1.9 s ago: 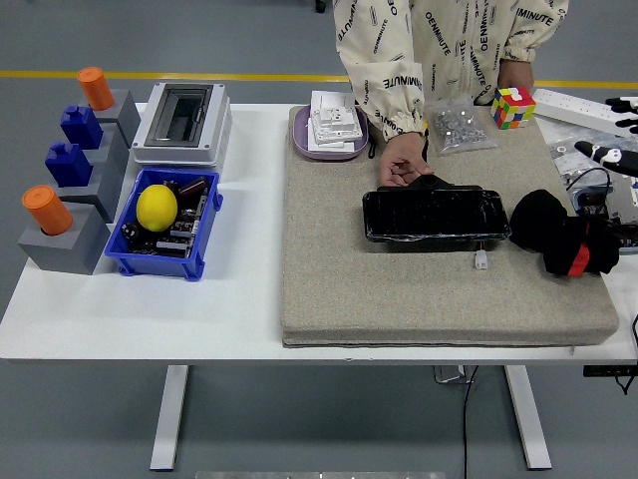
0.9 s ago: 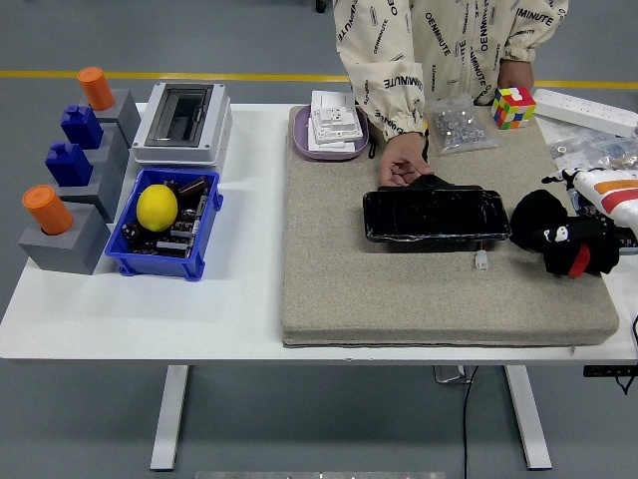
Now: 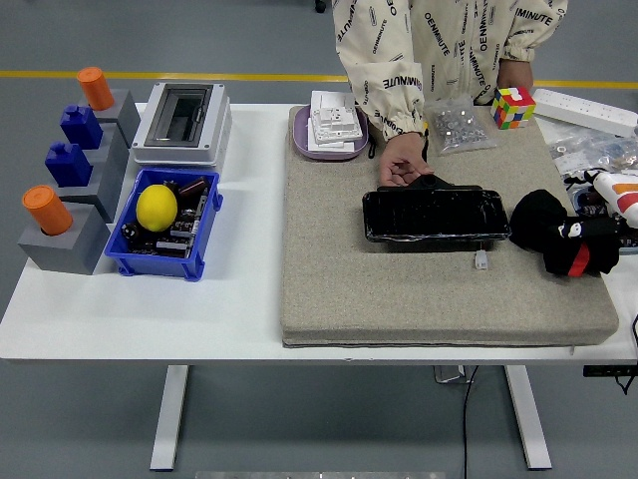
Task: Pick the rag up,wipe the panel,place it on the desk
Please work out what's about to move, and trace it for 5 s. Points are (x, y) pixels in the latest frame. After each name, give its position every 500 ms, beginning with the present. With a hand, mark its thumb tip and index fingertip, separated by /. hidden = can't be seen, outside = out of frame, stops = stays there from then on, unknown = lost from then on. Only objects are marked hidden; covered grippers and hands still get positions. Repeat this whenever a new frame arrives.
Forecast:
white robot hand: (548, 231)/(564, 182) (534, 241)/(546, 193) (525, 249)/(543, 203) (527, 246)/(543, 201) (530, 246)/(546, 204) (533, 247)/(551, 207) (532, 245)/(550, 204) (524, 238)/(543, 200) (522, 242)/(543, 202) (531, 241)/(550, 203) (543, 237)/(556, 205)
human hand on the right: (501, 99)/(510, 108) (501, 99)/(510, 108) (501, 99)/(510, 108) (501, 99)/(510, 108) (501, 99)/(510, 108) (501, 99)/(510, 108) (501, 99)/(510, 108) (501, 99)/(510, 108) (513, 84)/(519, 82) (539, 84)/(553, 86) (570, 100)/(594, 102)

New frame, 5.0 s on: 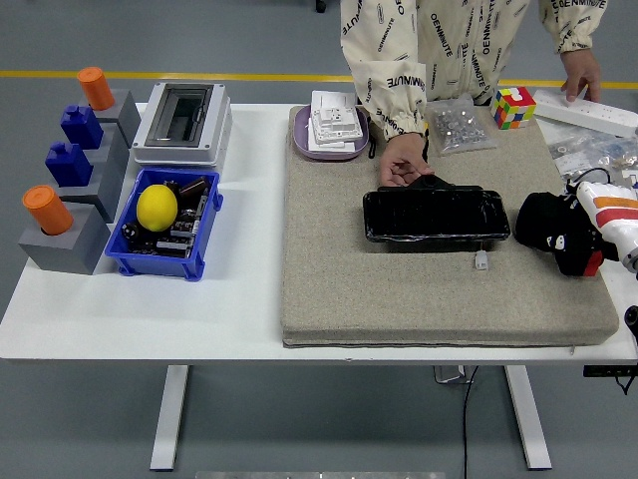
black rag with red band: (564, 233) (571, 225) (579, 215) (568, 195) (551, 197) (538, 192) (523, 195) (493, 203) (457, 209) (400, 207) (388, 213)
white robot hand: (543, 237)/(556, 205) (553, 231)/(563, 195) (562, 222)/(572, 186) (552, 203)/(561, 166) (534, 206)/(540, 169) (525, 202)/(528, 164) (511, 210)/(511, 170) (479, 220)/(478, 179) (443, 224)/(440, 183) (384, 222)/(376, 181) (374, 229)/(364, 187)

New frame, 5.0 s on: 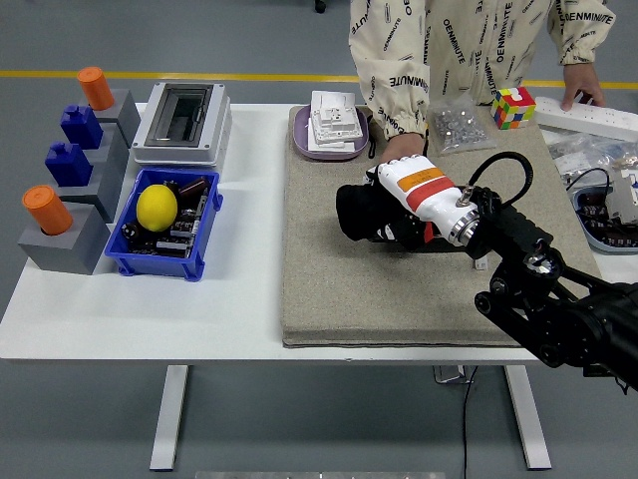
black rag with red band: (388, 213) (424, 215) (496, 212) (506, 212) (492, 210) (431, 208) (388, 218) (398, 219) (458, 217) (523, 220) (536, 218)
white robot hand: (374, 229)/(364, 187) (413, 229)/(403, 188) (485, 225)/(482, 184) (495, 225)/(491, 184) (480, 223)/(474, 181) (419, 221)/(410, 180) (377, 232)/(364, 191) (389, 232)/(376, 191) (451, 230)/(441, 189) (516, 231)/(509, 191) (527, 229)/(520, 189)

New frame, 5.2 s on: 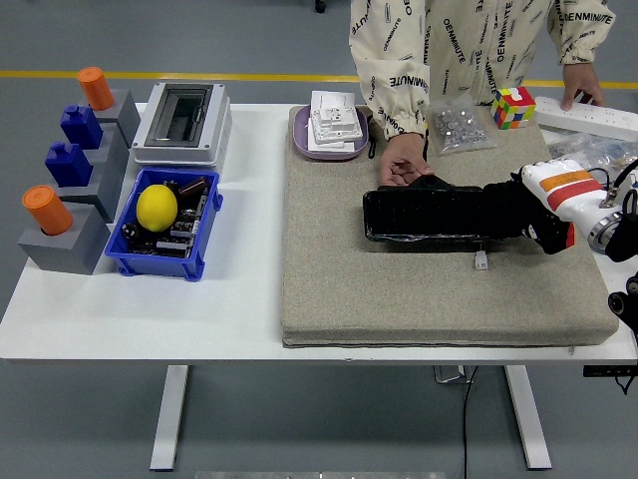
black rag with red band: (528, 215) (464, 208) (392, 220) (355, 223) (387, 221) (440, 220) (541, 220) (552, 222) (556, 223) (564, 221) (572, 227)
white robot hand: (518, 227)/(509, 187) (457, 220)/(444, 180) (383, 235)/(363, 196) (348, 238)/(326, 199) (379, 235)/(360, 196) (431, 233)/(421, 193) (533, 231)/(531, 190) (543, 233)/(542, 191) (547, 234)/(546, 192) (555, 232)/(554, 190) (563, 236)/(563, 195)

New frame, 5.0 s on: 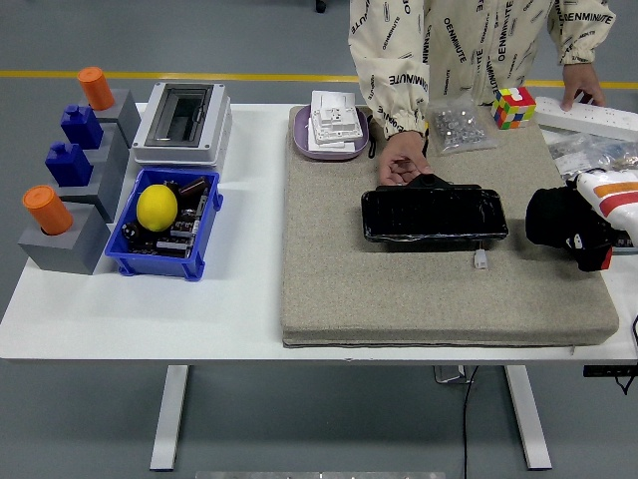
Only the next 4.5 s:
black rag with red band: (572, 227) (562, 242) (561, 237) (561, 237) (561, 237) (564, 237) (561, 246) stops
white robot hand: (563, 236)/(563, 195) (547, 249)/(560, 211) (550, 245)/(560, 202) (562, 238)/(574, 192) (579, 227)/(594, 176) (617, 176)/(636, 158) outside outside outside outside
human hand on the right: (565, 109)/(601, 107) (565, 108)/(601, 107) (568, 94)/(572, 104) (550, 156)/(540, 150) (551, 197)/(516, 203) (551, 208)/(524, 202) (550, 211)/(562, 220) (554, 212)/(565, 219) (527, 195)/(562, 215) (524, 203)/(551, 220)

